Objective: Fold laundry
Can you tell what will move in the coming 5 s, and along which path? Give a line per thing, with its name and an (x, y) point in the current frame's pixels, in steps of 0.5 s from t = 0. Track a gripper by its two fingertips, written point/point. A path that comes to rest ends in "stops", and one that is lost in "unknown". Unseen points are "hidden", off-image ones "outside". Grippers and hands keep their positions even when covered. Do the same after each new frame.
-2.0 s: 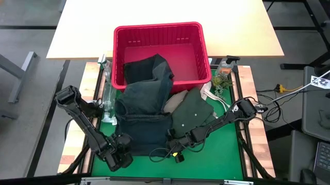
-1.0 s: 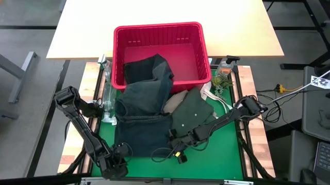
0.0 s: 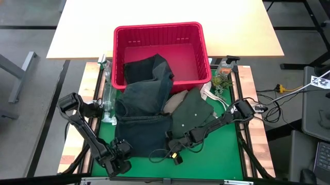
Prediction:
left gripper: (117, 139)/(120, 140) (118, 150)/(121, 151) (119, 153)/(122, 154) (113, 128)/(116, 128) (114, 121)/(117, 121) (115, 119)/(118, 120) (114, 129)/(117, 129) (115, 139)/(118, 140) (114, 144)/(120, 144) (115, 144)/(124, 144) (120, 141)/(128, 141)
right gripper: (167, 133)/(169, 132) (167, 135)/(169, 134) (168, 133)/(171, 132) (167, 116)/(170, 115) (167, 109)/(170, 108) (167, 107)/(170, 106) (168, 110)/(171, 109) (169, 123)/(172, 122) (169, 123)/(174, 122) (173, 119)/(179, 116) (181, 116)/(187, 109)

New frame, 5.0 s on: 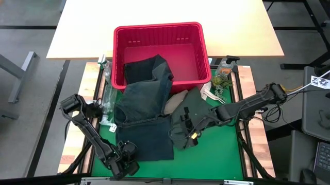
dark blue jeans: (144, 110) (144, 110) (144, 110) (144, 110) (144, 110) (144, 110) (144, 110) (144, 110) (145, 112) (146, 115) (146, 119)
left gripper: (120, 141)/(128, 141) (130, 137)/(137, 138) (138, 127)/(145, 129) (145, 113)/(154, 115) (150, 100)/(161, 103) (149, 96)/(162, 99) (149, 91)/(162, 95) (151, 90)/(160, 92) (154, 92)/(157, 93) (154, 99)/(157, 99) (152, 107)/(155, 108)
right gripper: (181, 116)/(187, 109) (187, 108)/(194, 101) (190, 105)/(197, 98) (191, 105)/(198, 98) (191, 106)/(199, 99) (192, 106)/(199, 99) (192, 106)/(200, 99) (192, 106)/(200, 99) (192, 106)/(200, 99) (190, 105)/(197, 97) (185, 102)/(192, 94)

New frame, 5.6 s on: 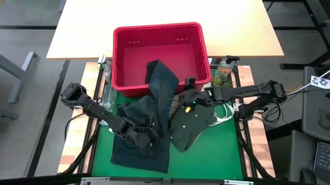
right gripper: (179, 98)/(185, 90) (181, 103)/(188, 95) (183, 107)/(191, 100) (184, 112)/(193, 105) (186, 116)/(195, 109) (182, 99)/(190, 93) (179, 98)/(186, 91) (177, 98)/(184, 91) (177, 96)/(183, 89) (175, 96)/(180, 89) (174, 93)/(177, 91)

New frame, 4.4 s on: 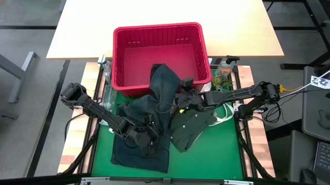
dark blue jeans: (147, 125) (147, 125) (148, 124) (151, 124) (154, 123) (155, 124) (156, 124) (157, 125) (157, 127) stops
right gripper: (175, 96)/(180, 88) (174, 93)/(177, 90) (176, 94)/(179, 91) (182, 102)/(185, 100) (188, 111)/(191, 109) (192, 113)/(195, 111) (196, 112)/(199, 111) (199, 112)/(202, 110) (200, 112)/(203, 110) (207, 111)/(210, 109) (212, 110)/(215, 107)

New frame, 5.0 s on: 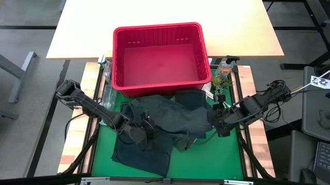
dark blue jeans: (160, 127) (160, 128) (156, 131) (153, 132) stops
left gripper: (145, 113)/(148, 113) (141, 119)/(144, 120) (142, 128)/(145, 130) (142, 130)/(144, 132) stops
right gripper: (212, 109)/(215, 107) (212, 110)/(218, 105) (217, 108)/(224, 102) (215, 109)/(222, 102) (210, 109)/(215, 101) (207, 106)/(208, 97) (206, 104)/(206, 95) (207, 106)/(206, 96) (208, 107)/(206, 97) (207, 105)/(204, 97) (205, 104)/(201, 96)

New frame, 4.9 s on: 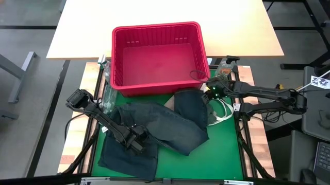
right gripper: (205, 103)/(202, 96) (203, 105)/(199, 97) (202, 105)/(200, 102) (206, 106)/(204, 103) (210, 110)/(207, 105) (213, 117)/(212, 109) (211, 122)/(213, 112) (208, 126)/(210, 117) (206, 127)/(208, 117) (204, 126)/(206, 117) (203, 124)/(204, 120)

